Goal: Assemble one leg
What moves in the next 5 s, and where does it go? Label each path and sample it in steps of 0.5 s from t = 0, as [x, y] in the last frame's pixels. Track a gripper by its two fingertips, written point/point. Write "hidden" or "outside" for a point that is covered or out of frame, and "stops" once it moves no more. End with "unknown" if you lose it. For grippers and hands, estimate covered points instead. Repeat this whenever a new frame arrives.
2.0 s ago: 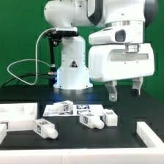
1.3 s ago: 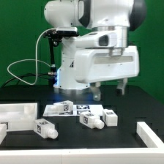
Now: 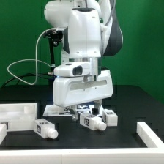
white table leg with tags: [93, 122] [93, 122] [93, 122] [93, 122] [92, 119] [90, 116] [83, 115] [79, 116] stops
white table leg with tags: [110, 117] [110, 117] [110, 117] [110, 117] [110, 117] [110, 117] [110, 117] [110, 117] [110, 117] [110, 117] [114, 116]
gripper: [77, 120]/[94, 116] [77, 120]/[94, 116] [78, 120]/[94, 116] [82, 118]/[98, 113] [78, 125]/[94, 120] [83, 121]/[91, 119] [72, 115]/[80, 113] [68, 117]/[81, 113] [89, 105]/[109, 103] [105, 117]/[124, 115] [109, 118]/[120, 116]

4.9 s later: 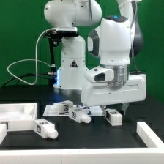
white table leg with tags: [114, 117] [115, 111] [114, 112] stops
gripper: [107, 118]/[122, 116] [111, 112]/[119, 111] [111, 112]/[119, 111] [91, 98]/[108, 95] [62, 90]/[83, 87] [62, 90]/[83, 87] [27, 89]/[49, 86] [20, 90]/[42, 87] outside/[8, 101] outside/[3, 107] outside

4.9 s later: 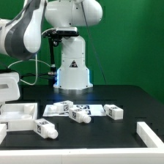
white square tabletop: [9, 117] [10, 117] [16, 115] [25, 105] [56, 110] [84, 126] [99, 133] [112, 138] [114, 139] stops
gripper: outside outside outside outside [21, 107]/[23, 107] [54, 125]/[57, 125] [54, 126]/[56, 126] [78, 136]/[81, 136] [78, 139]/[81, 140] [69, 130]/[93, 133] [78, 107]/[105, 109]

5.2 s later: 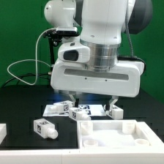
white table leg with tags: [114, 112] [114, 112] [114, 112] [114, 112] [114, 112] [114, 112] [114, 112] [114, 112] [114, 112] [114, 111] [116, 107]
gripper: [78, 107]/[105, 110] [114, 99]/[139, 101] [118, 99]/[141, 100] [114, 98]/[135, 99] [114, 101]/[135, 102] [114, 102]/[134, 103] [113, 107]/[133, 108] [109, 111]/[129, 113] [109, 112]/[129, 114] [114, 113]/[123, 114] [117, 103]/[127, 105]

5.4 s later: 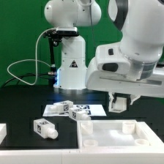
white table leg with tags: [118, 104] [126, 98] [132, 97] [145, 101] [146, 106] [143, 117] [145, 123] [144, 125] [144, 127] [143, 127] [142, 127]
gripper: [116, 102]/[127, 103] [121, 92]/[133, 92] [124, 85]/[137, 84] [140, 83]/[154, 82] [139, 89]/[152, 88] [136, 101]/[149, 100] [139, 105]/[152, 105] [138, 108]/[151, 108] [138, 111]/[151, 110] [135, 112]/[154, 111] [128, 111]/[159, 109]

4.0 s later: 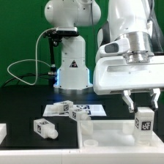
white table leg with tags: [144, 127] [143, 127] [142, 127] [142, 127] [143, 128] [143, 127] [142, 127] [141, 127] [140, 127] [140, 127] [142, 127]
gripper: [138, 111]/[151, 110] [135, 112]/[154, 111] [128, 111]/[159, 109] [127, 121]/[159, 120] [135, 123]/[156, 123] [137, 122]/[151, 124] [136, 120]/[144, 124] [134, 118]/[146, 125] [128, 117]/[156, 123] [128, 121]/[159, 120] [133, 122]/[152, 122]

